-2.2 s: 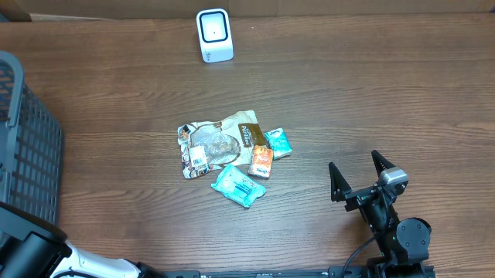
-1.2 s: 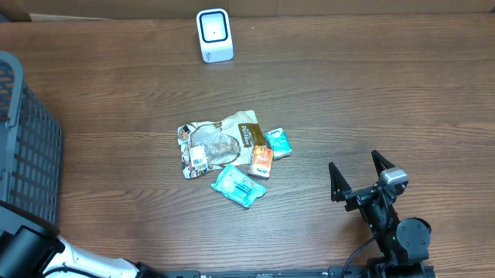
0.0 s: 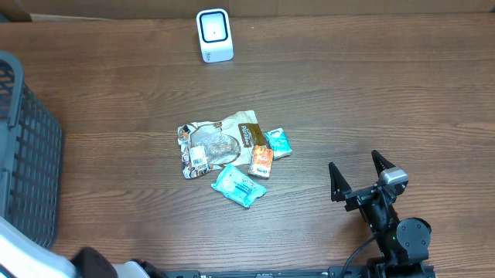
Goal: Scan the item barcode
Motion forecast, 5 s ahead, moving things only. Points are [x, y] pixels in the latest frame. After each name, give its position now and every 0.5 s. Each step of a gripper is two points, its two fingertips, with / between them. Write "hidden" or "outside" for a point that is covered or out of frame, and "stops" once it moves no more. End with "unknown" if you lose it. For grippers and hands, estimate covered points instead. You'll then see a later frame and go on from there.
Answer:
green-lidded jar: hidden hidden [164, 122] [162, 134] [159, 145] [177, 144] [201, 142] [199, 141] stops
beige and brown snack pouch: [221, 144] [221, 144] [221, 144] [221, 144] [221, 144] [231, 141] [254, 135] stops
small teal tissue pack: [278, 144] [278, 144] [278, 144] [278, 144] [278, 144] [284, 143] [306, 139] stops
small orange tissue pack: [261, 161] [261, 161] [261, 161] [261, 161] [261, 161] [266, 164] [280, 164] stops
robot's left gripper: outside [81, 87]/[103, 79] [150, 116]/[170, 114] [152, 124]/[170, 122] [145, 138]/[163, 136] [164, 140]/[181, 135] [188, 135]/[207, 133] [178, 147]/[208, 145] [163, 90]/[203, 88] [108, 75]/[147, 64] [95, 76]/[135, 65]
robot's right gripper: [332, 168]/[370, 154] [332, 168]/[370, 154] [332, 168]/[370, 154] [332, 168]/[370, 154] [332, 168]/[370, 154] [332, 168]/[370, 154] [332, 168]/[370, 154] [332, 168]/[370, 154] [332, 168]/[370, 154] [332, 168]/[370, 154] [324, 174]/[358, 157]

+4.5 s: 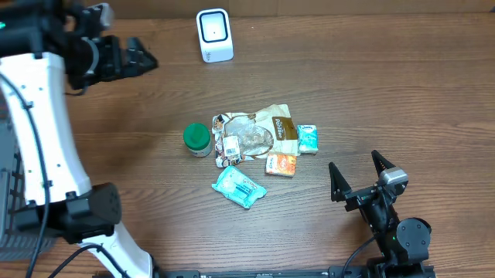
small teal tissue pack: [307, 139] [307, 139] [307, 139] [307, 139] [307, 139] [307, 139] [307, 139] [307, 139] [306, 140] [300, 136] [302, 113]
robot's left gripper: [108, 75]/[147, 64] [95, 76]/[135, 65] stops
robot's right gripper: [332, 168]/[370, 154] [324, 174]/[358, 157] [322, 161]/[355, 148] [312, 127]/[345, 127] [316, 117]/[340, 118] [303, 130]/[322, 127] [319, 132]/[331, 135] [309, 142]/[317, 145] [308, 147]/[309, 147] [304, 144]/[304, 144] [306, 123]/[306, 123]

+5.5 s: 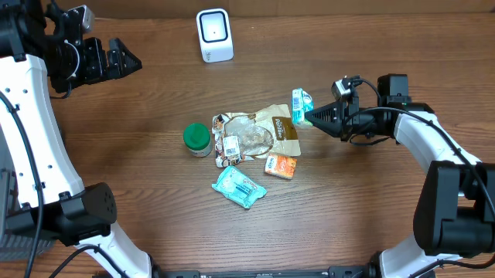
small teal tissue pack: [302, 107] [274, 105] [278, 56] hidden hidden hidden hidden [224, 20] [319, 70] [362, 114] [375, 128]
robot's right gripper: [306, 119]/[306, 119] [279, 115]/[279, 115] [285, 51]/[285, 51] [246, 3]/[246, 3] [228, 12]/[228, 12] [225, 23]/[225, 23] [221, 24]/[221, 24] [247, 32]/[247, 31] [349, 75]/[349, 75] [369, 122]/[370, 122] [379, 131]/[380, 131]

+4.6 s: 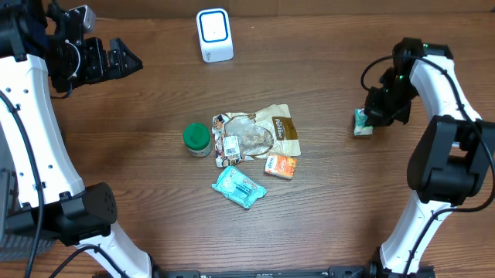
small teal tissue pack: [364, 122] [377, 129] [382, 133] [382, 133] [382, 133] [382, 133] [382, 133] [382, 133] hidden [382, 133] [382, 133]
small orange tissue pack: [281, 166] [281, 166] [281, 166] [281, 166] [281, 166] [280, 166] [289, 163] [304, 156] [321, 146] [326, 142] [327, 141]
robot's right gripper: [368, 125]/[368, 125] [381, 131]/[384, 132] [369, 128]/[394, 139] [313, 108]/[343, 115] [263, 143]/[277, 141] [243, 168]/[251, 168] [256, 170]/[268, 171] [296, 167]/[308, 170] [329, 153]/[340, 156] [330, 134]/[339, 137] [334, 121]/[344, 123]

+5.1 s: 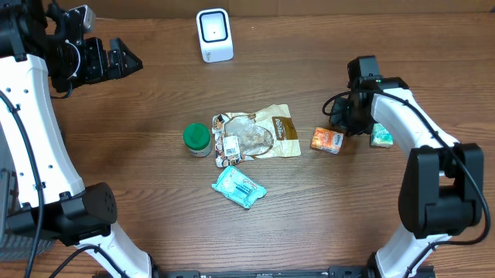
small orange tissue pack: [327, 141] [324, 147] [316, 154] [316, 154] [314, 154] [312, 154] [306, 147] [287, 117] [285, 92] [277, 94] [271, 98]
robot's right gripper: [334, 125]/[344, 127] [333, 143]/[342, 146] [328, 139]/[337, 141] [322, 154]/[335, 155] [320, 158]/[333, 159] [316, 161]/[316, 161] [314, 159]/[314, 159] [290, 124]/[290, 124] [289, 101]/[288, 101] [283, 98]/[283, 98] [275, 122]/[275, 122]

